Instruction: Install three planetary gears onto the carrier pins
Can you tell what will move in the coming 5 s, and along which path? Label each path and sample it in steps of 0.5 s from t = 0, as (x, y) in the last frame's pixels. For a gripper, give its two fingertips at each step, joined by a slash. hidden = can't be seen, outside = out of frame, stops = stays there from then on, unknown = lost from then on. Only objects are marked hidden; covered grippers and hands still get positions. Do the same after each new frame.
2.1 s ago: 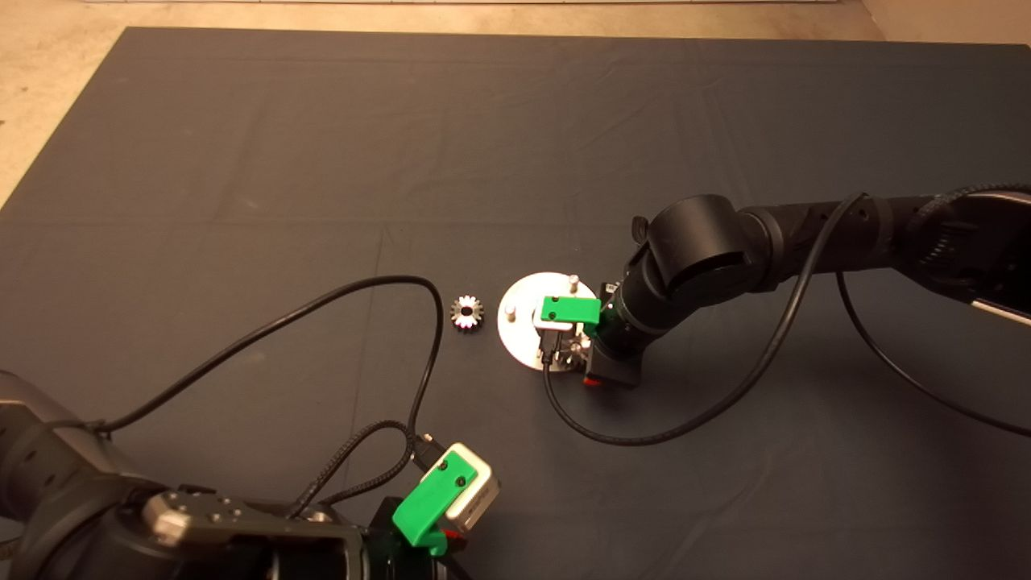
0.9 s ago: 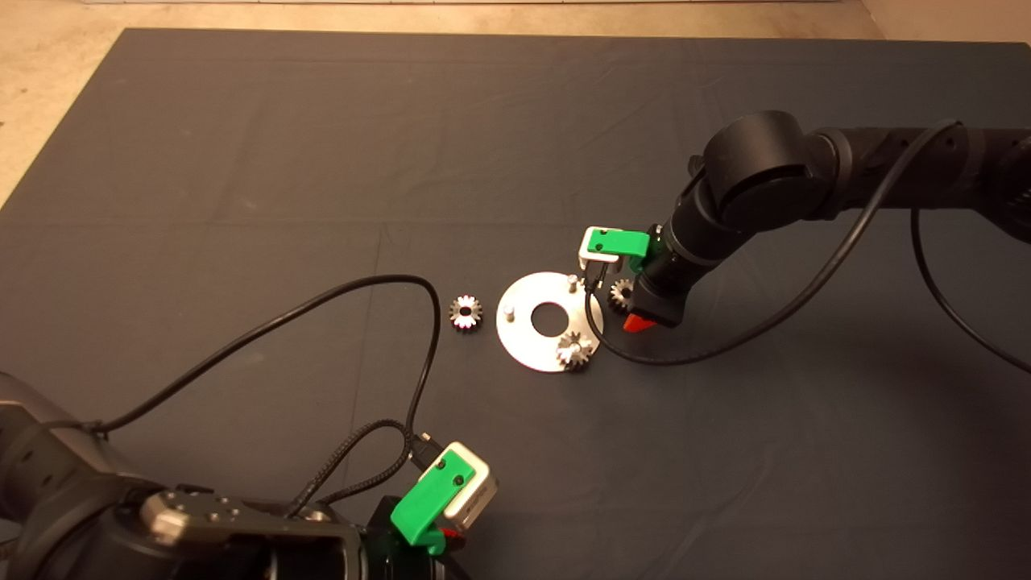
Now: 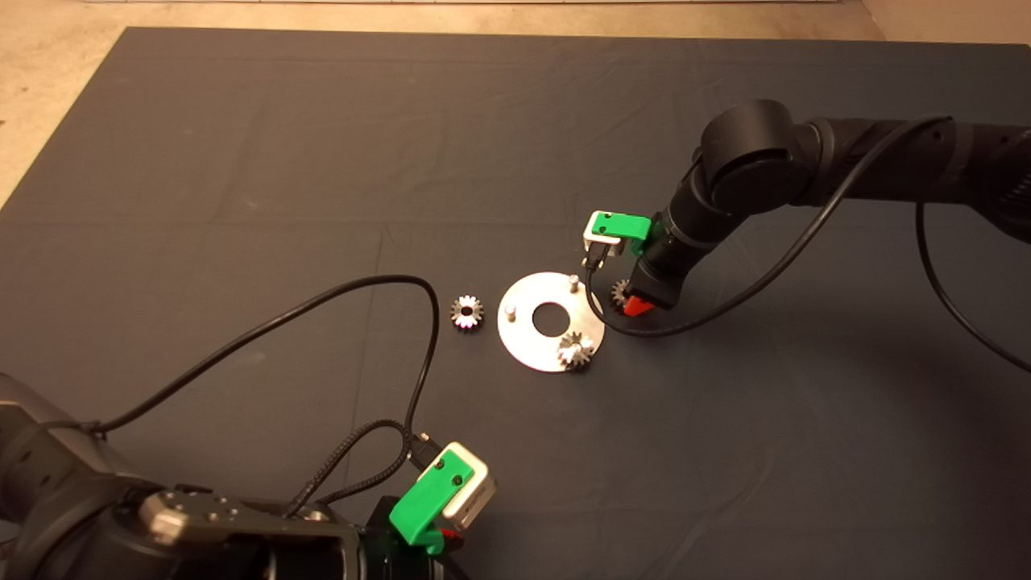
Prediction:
robot's right gripper: (629, 309)/(641, 277) (623, 314)/(635, 282) (621, 315)/(633, 283) (624, 313)/(635, 281) (628, 315)/(639, 283) (625, 320)/(635, 289) (624, 319)/(633, 294) (624, 322)/(631, 301) (624, 320)/(631, 301) (622, 313)/(627, 297) (623, 293)/(629, 276)

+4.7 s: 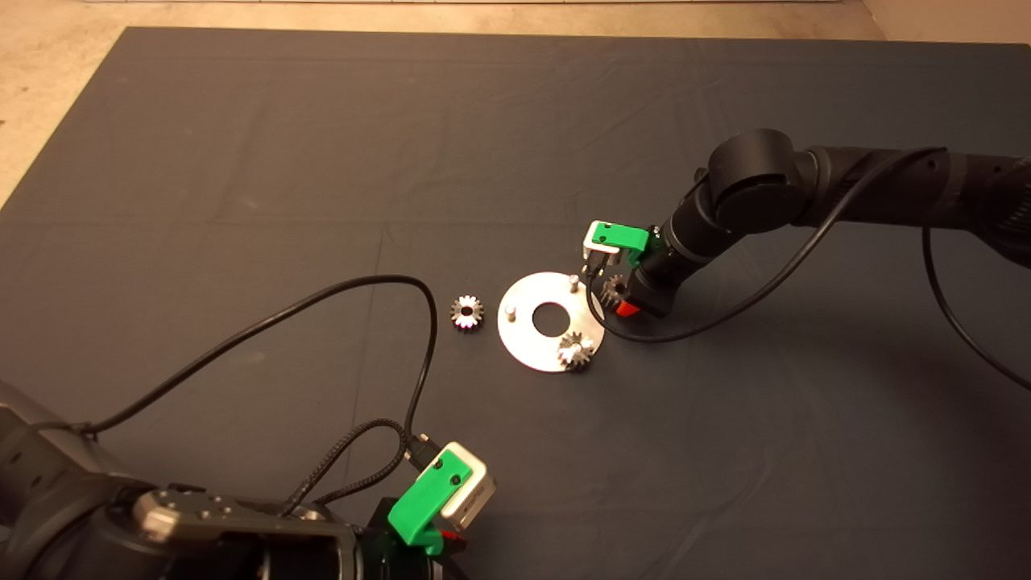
small steel gear: (617, 292) (612, 270) (596, 268) (578, 271) stops
robot's right gripper: (622, 308)/(628, 291) (616, 288)/(622, 271) (599, 282)/(605, 265) (581, 286)/(587, 268) (582, 285)/(588, 268) (590, 289)/(595, 272) stops

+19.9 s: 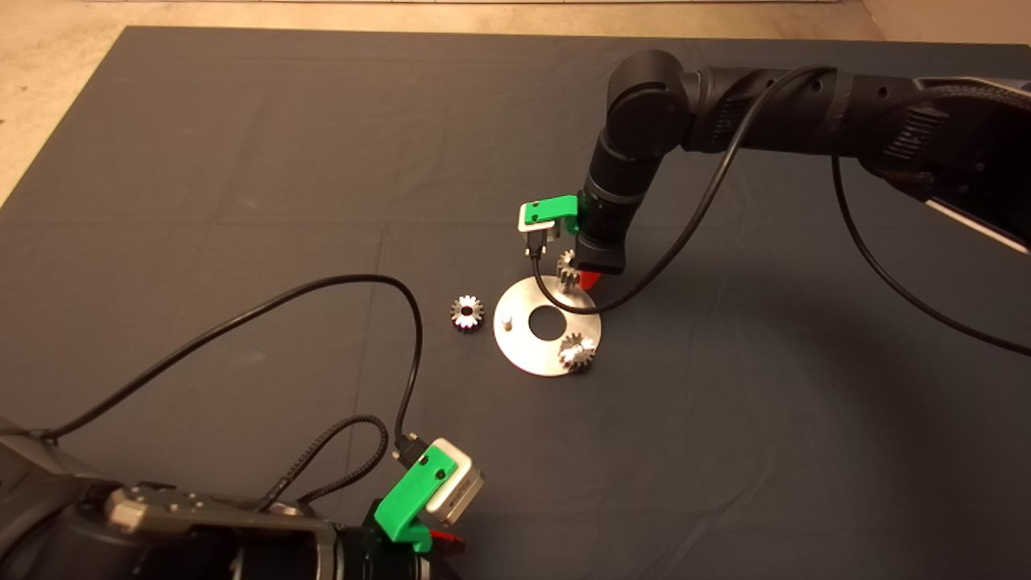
robot's left gripper: (463, 558)/outside (459, 557)/outside (459, 557)/outside (460, 558)/outside (459, 557)/outside (457, 557)/outside (454, 555)/outside (445, 552)/outside stops

